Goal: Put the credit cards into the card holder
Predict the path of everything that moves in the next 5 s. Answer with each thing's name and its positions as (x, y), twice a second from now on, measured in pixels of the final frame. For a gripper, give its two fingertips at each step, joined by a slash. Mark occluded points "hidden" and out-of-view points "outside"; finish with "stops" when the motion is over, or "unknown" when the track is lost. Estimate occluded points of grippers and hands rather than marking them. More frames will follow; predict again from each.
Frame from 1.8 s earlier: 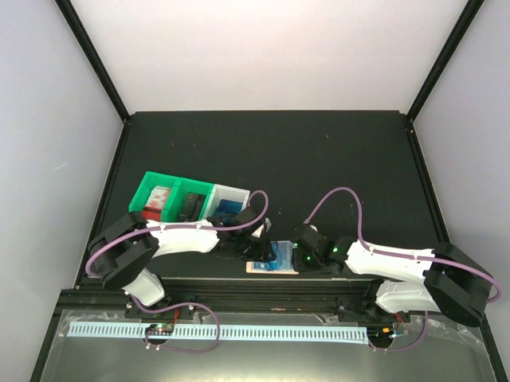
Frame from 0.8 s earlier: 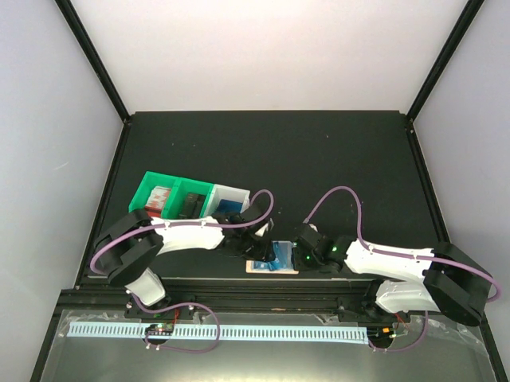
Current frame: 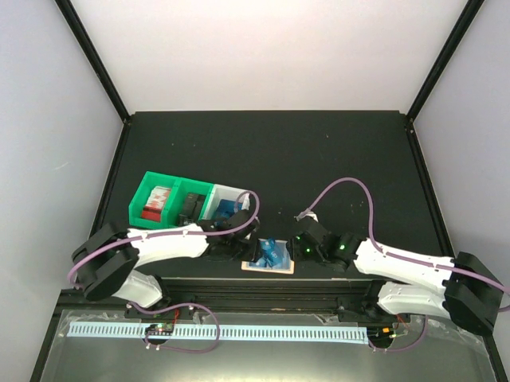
green and white three-compartment card bin: (189, 205) (189, 204) (189, 194) stops
left gripper: (262, 253)/(257, 261) (242, 249)/(239, 257) (241, 224)/(240, 232) (248, 235)/(246, 242) (254, 247)/(252, 252) (256, 250)/(253, 255) (257, 252)/(255, 256) (261, 252)/(259, 257) (265, 253)/(263, 257) (270, 255)/(268, 259) (280, 258)/(278, 262)
right gripper: (287, 246)/(292, 259) (283, 244)/(288, 258) (281, 241)/(286, 255) (272, 243)/(279, 251) (263, 245)/(271, 247) (263, 246)/(271, 247) (267, 246)/(275, 248) (274, 249)/(280, 256) (281, 252)/(285, 264) (285, 253)/(288, 267) (286, 254)/(288, 268)

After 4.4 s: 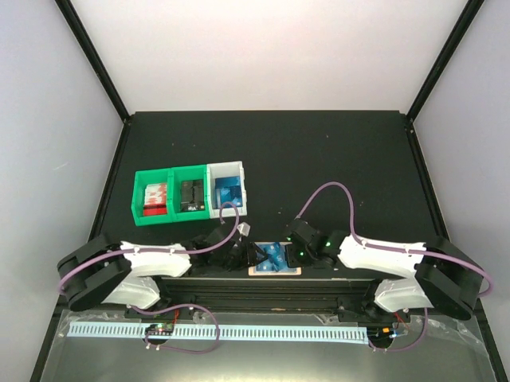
left gripper: (268, 255)/(266, 259) (278, 257)/(276, 261) (277, 254)/(274, 258) (274, 252)/(271, 256) (273, 251)/(271, 255) (273, 251)/(270, 255) (272, 251)/(270, 256) (272, 252)/(269, 256) (271, 254)/(269, 259) stops
right gripper: (285, 253)/(288, 267) (286, 254)/(288, 268) (285, 254)/(288, 268) (283, 254)/(286, 267) (280, 253)/(285, 266) (278, 253)/(283, 265) (279, 255)/(285, 266) (281, 256)/(287, 267) (281, 249)/(285, 257) (280, 243)/(284, 250) (276, 241)/(283, 249)

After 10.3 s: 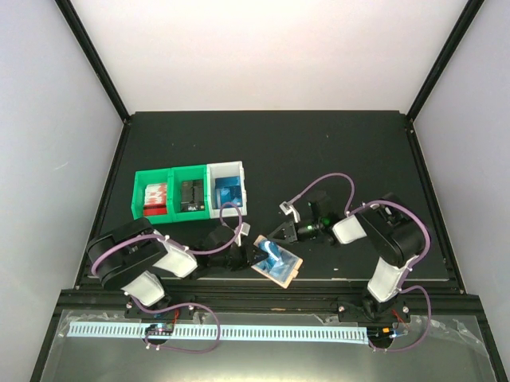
beige card holder: (275, 261) (275, 261) (275, 262) (272, 265) (270, 268) (269, 271) (272, 274) (276, 275) (275, 271) (270, 267) (268, 265)
blue credit card: (270, 255) (269, 255) (268, 256) (266, 261) (264, 266) (265, 270) (271, 272) (277, 273) (278, 268) (276, 264) (277, 261)
left gripper: (269, 253)/(267, 257) (268, 255)/(266, 259) (267, 257)/(265, 261) (265, 261)/(263, 265) (263, 264)/(261, 269) (264, 267)/(262, 272) (271, 269)/(269, 273) (276, 269)/(275, 273) (275, 266)/(273, 270) (274, 262)/(273, 266) (277, 260)/(275, 264)
right gripper: (267, 237)/(273, 242) (286, 244)/(291, 253) (301, 250)/(305, 263) (298, 251)/(303, 262) (295, 252)/(301, 262) (293, 253)/(299, 262) (293, 252)/(299, 261) (300, 249)/(304, 261) (297, 262)/(305, 271) stops

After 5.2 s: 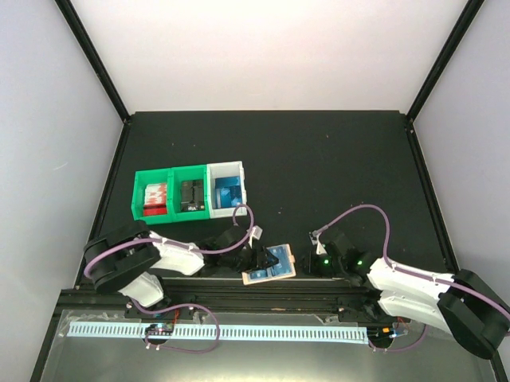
beige card holder: (268, 264) (260, 267) (260, 268) (258, 267) (258, 267) (256, 266) (255, 266) (257, 266) (250, 260) stops
blue credit card: (278, 261) (271, 267) (272, 268) (269, 267) (269, 267) (266, 267) (264, 267) (260, 266) (258, 262) stops
left gripper: (279, 259)/(277, 263) (273, 264)/(271, 268) (276, 266)/(274, 270) (270, 264)/(268, 269) (254, 258)/(249, 267) (247, 253)/(243, 261) (248, 251)/(248, 256) (245, 246)/(250, 257) (238, 247)/(236, 254) stops
right gripper: (298, 263)/(304, 274) (294, 262)/(300, 271) (286, 263)/(292, 272) (292, 257)/(297, 273) (279, 270)/(288, 281) (274, 268)/(283, 282) (271, 265)/(280, 279) (267, 263)/(277, 279) (272, 266)/(283, 282) (265, 262)/(275, 277) (257, 246)/(269, 259)

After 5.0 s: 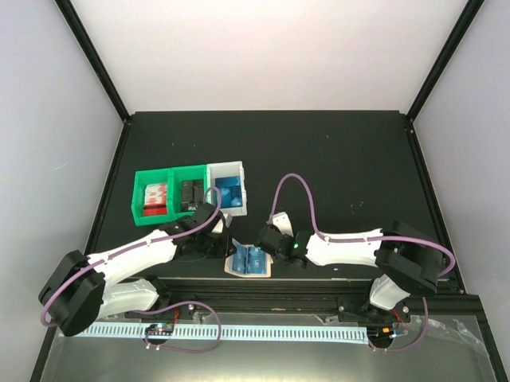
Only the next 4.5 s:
beige card holder: (248, 259) (248, 263) (254, 264) (257, 265) (263, 264) (266, 264) (268, 264) (267, 264) (264, 264) (262, 265)
blue credit card: (257, 261) (257, 264) (258, 265) (259, 265) (267, 264) hidden hidden hidden hidden hidden
left gripper: (237, 247)/(234, 254) (241, 251)/(239, 256) (251, 251)/(250, 255) (253, 250)/(251, 255) (255, 251)/(254, 255) (263, 253)/(263, 258) (272, 256)/(271, 261) (272, 258)/(270, 264) (264, 260)/(262, 266) (257, 261)/(253, 268)
right gripper: (257, 246)/(269, 259) (273, 244)/(279, 256) (263, 254)/(269, 268) (253, 260)/(264, 275) (262, 259)/(276, 271) (273, 259)/(283, 270) (284, 258)/(290, 270) (285, 258)/(289, 270) (278, 257)/(282, 270) (272, 256)/(276, 270)

